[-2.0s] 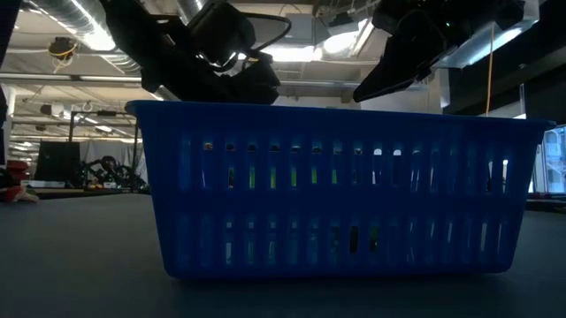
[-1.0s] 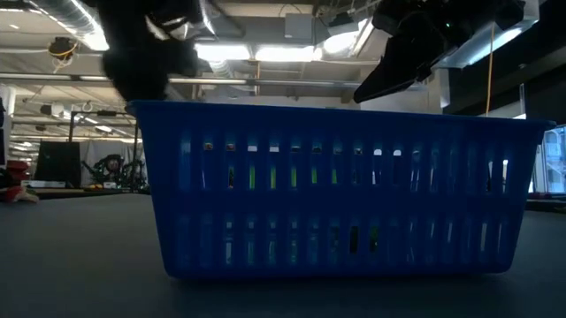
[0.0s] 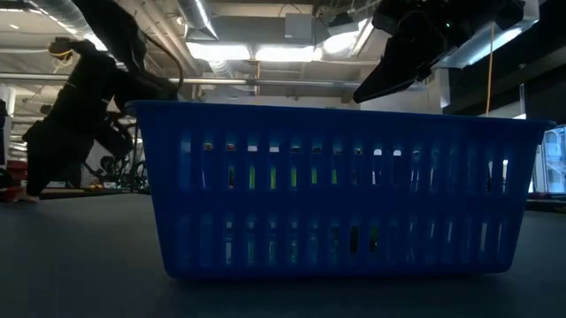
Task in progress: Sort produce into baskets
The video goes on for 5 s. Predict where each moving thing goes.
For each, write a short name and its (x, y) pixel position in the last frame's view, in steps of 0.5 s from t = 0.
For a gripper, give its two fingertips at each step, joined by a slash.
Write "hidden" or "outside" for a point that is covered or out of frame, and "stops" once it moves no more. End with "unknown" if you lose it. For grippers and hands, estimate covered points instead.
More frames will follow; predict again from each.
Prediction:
robot's left gripper: (36, 190)/(32, 196) (7, 203)/outside (43, 195)/(41, 198) (160, 159)/(160, 158) (247, 117)/(247, 114) (275, 119)/(276, 117) (271, 172)/(273, 171) (267, 166)/(272, 163) (215, 143)/(217, 137) (138, 156)/(140, 157) (61, 168)/(65, 176)

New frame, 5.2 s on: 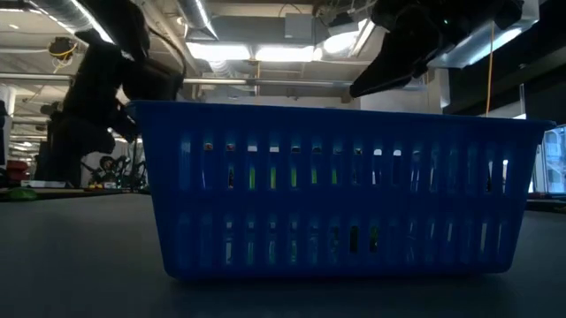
green leafy vegetable: (19, 194) (18, 195) (18, 197) (27, 192) (94, 149) (162, 106) (212, 81) (147, 172) (117, 215) (120, 215) (124, 214)
robot's left gripper: (55, 173)/(57, 181) (32, 185)/(28, 196) (16, 198)/(12, 204) (33, 193)/(32, 196) (107, 162)/(107, 162) (160, 127)/(160, 127) (215, 49)/(215, 49) (252, 2)/(252, 1) (169, 117)/(164, 111) (153, 138)/(118, 126) (139, 216)/(105, 223)
robot's right gripper: (351, 82)/(352, 88) (350, 81)/(351, 87) (353, 86)/(354, 91) (353, 85)/(354, 91) (353, 85)/(353, 90) (357, 90)/(357, 95) (352, 85)/(353, 90) (355, 79)/(354, 88) (351, 75)/(351, 84) (353, 75)/(351, 83) (360, 69)/(355, 80)

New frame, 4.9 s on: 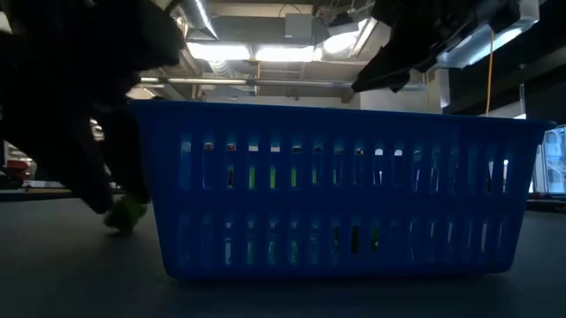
blue plastic basket: (340, 189) (340, 189) (375, 193) stops
green leafy vegetable: (125, 215) (116, 208) (237, 40) (269, 121) (301, 203) (314, 236) stops
robot's left gripper: (141, 208)/(105, 213) (134, 213)/(121, 215) (251, 45)/(245, 31) (315, 69)/(314, 53) (299, 85)/(297, 45) (124, 111)/(110, 81) outside outside outside outside outside
robot's right gripper: (359, 70)/(354, 81) (374, 59)/(366, 73) outside/(436, 26) outside/(441, 18) outside/(433, 21) outside/(432, 22) outside/(430, 23) (452, 1)/(431, 26) stops

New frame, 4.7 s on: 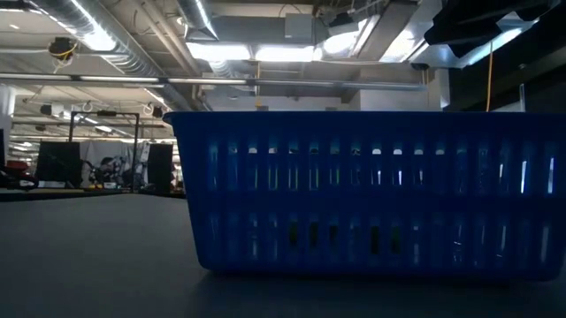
round reddish-brown produce item: hidden hidden (159, 102) (245, 103) hidden hidden hidden hidden hidden hidden hidden
robot's left gripper: outside outside (97, 96)/(96, 95) (251, 98)/(252, 97) (281, 130)/(282, 130) (278, 136)/(289, 133) (305, 93)/(314, 78) (331, 46)/(340, 12) (215, 90)/(209, 36) outside outside
robot's right gripper: (453, 4)/(431, 27) (453, 3)/(431, 27) (449, 4)/(428, 27) (448, 5)/(427, 27) (448, 7)/(428, 29) (449, 8)/(428, 30) (448, 5)/(428, 28) (448, 5)/(427, 28) (447, 6)/(426, 28) (442, 8)/(423, 29) (441, 8)/(423, 29)

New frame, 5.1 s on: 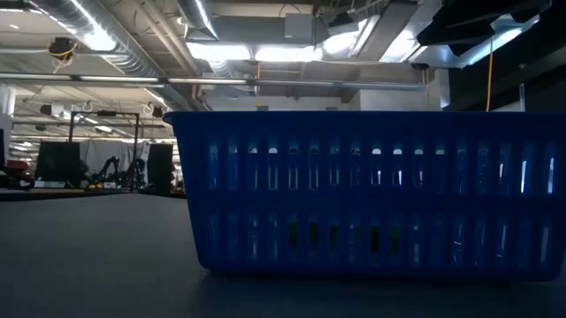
small green vegetable: hidden hidden hidden hidden hidden hidden hidden (219, 57) (273, 82) hidden hidden
robot's left gripper: outside outside outside outside outside outside (53, 130)/(55, 126) (227, 51)/(231, 38) (285, 82)/(290, 77) (280, 107)/(286, 105) (277, 146)/(282, 145)
robot's right gripper: (441, 8)/(423, 29) (442, 10)/(423, 31) (442, 11)/(424, 31) (442, 11)/(424, 31) (442, 10)/(423, 31) (442, 11)/(423, 30) (442, 11)/(423, 31) (442, 11)/(423, 31) (428, 17)/(414, 33) stops

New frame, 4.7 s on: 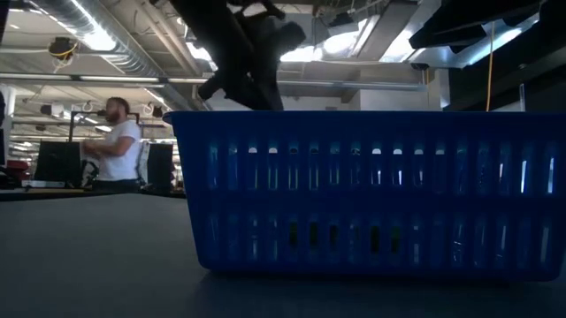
robot's left gripper: (277, 116)/(283, 114) (278, 158)/(284, 157) (281, 155)/(287, 153) (281, 156)/(288, 154) (280, 137)/(298, 130) (241, 72)/(251, 53) (94, 44)/(73, 1) outside outside outside outside
robot's right gripper: (428, 17)/(414, 33) (430, 16)/(415, 33) (430, 16)/(415, 33) (430, 16)/(415, 33) (430, 16)/(415, 33) (430, 16)/(415, 33) (430, 16)/(415, 33) (430, 16)/(415, 33) (426, 10)/(412, 28) (432, 8)/(416, 27) (436, 6)/(419, 26)

